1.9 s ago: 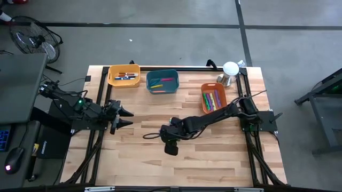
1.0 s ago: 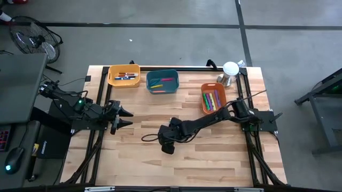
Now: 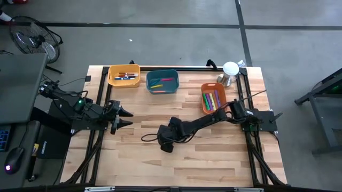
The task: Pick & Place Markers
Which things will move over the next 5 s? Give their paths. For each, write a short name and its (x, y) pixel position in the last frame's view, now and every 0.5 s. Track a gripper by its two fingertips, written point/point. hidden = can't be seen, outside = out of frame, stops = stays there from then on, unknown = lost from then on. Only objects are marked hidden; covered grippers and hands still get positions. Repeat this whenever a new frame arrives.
robot's right gripper: (165, 138)/(167, 131) (164, 140)/(167, 134) (166, 141)/(168, 136) (167, 140)/(168, 139) (166, 140)/(167, 139) (163, 139)/(164, 138) (159, 135)/(160, 133) (169, 119)/(170, 117) (186, 89)/(187, 87) (208, 79)/(209, 78) (213, 94)/(215, 94)

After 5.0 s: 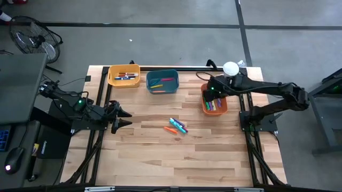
robot's right gripper: (213, 94)/(215, 94) (212, 99)/(213, 99) (213, 99)/(214, 99) (213, 100)/(214, 100) (210, 101)/(213, 101) (206, 91)/(210, 90) (191, 90)/(194, 88) (180, 108)/(182, 104) (169, 130)/(170, 126) (167, 133)/(169, 129) (166, 132)/(168, 128)

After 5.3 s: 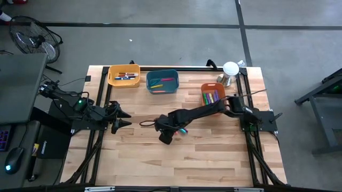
orange marker: (171, 130) (171, 130) (171, 130) hidden hidden hidden hidden hidden hidden (162, 84) (164, 82)
robot's right gripper: (167, 132)/(170, 129) (168, 132)/(170, 128) (168, 134)/(170, 131) (169, 136)/(170, 132) (170, 138)/(170, 136) (171, 137)/(171, 136) (170, 137)/(170, 136) (162, 124)/(162, 123) (160, 102)/(160, 101) (162, 86)/(162, 85) (165, 81)/(165, 80)

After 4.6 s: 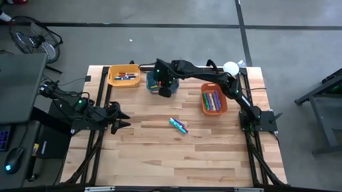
robot's right gripper: (162, 85)/(162, 84) (164, 83)/(165, 82) (168, 88)/(168, 87) (169, 90)/(170, 88) (169, 89)/(170, 86) (170, 89)/(172, 87) (167, 111)/(169, 109) (171, 124)/(173, 119) (173, 128)/(178, 122) (173, 129)/(177, 122) (171, 130)/(175, 124)

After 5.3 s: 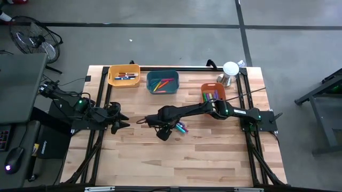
robot's right gripper: (170, 131)/(174, 125) (168, 132)/(172, 127) (171, 130)/(174, 124) (172, 128)/(175, 122) (170, 128)/(173, 122) (169, 132)/(172, 126) (171, 136)/(174, 130) (173, 135)/(174, 133) (173, 136)/(174, 135) (172, 134)/(172, 132) (170, 126)/(170, 124)

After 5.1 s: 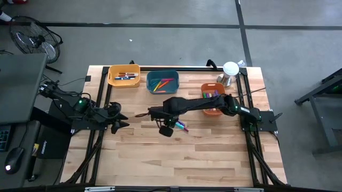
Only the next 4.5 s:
turquoise marker: (175, 124) (184, 100) (194, 94) (206, 99) (212, 101) (212, 101) (211, 104) stops
robot's right gripper: (171, 123)/(171, 121) (181, 99)/(182, 97) (189, 85)/(191, 84) (202, 98)/(204, 97) (209, 100)/(211, 100) (210, 99)/(212, 99) (210, 100)/(213, 100) (206, 97)/(209, 96) (194, 102)/(197, 100) (190, 126)/(192, 123)

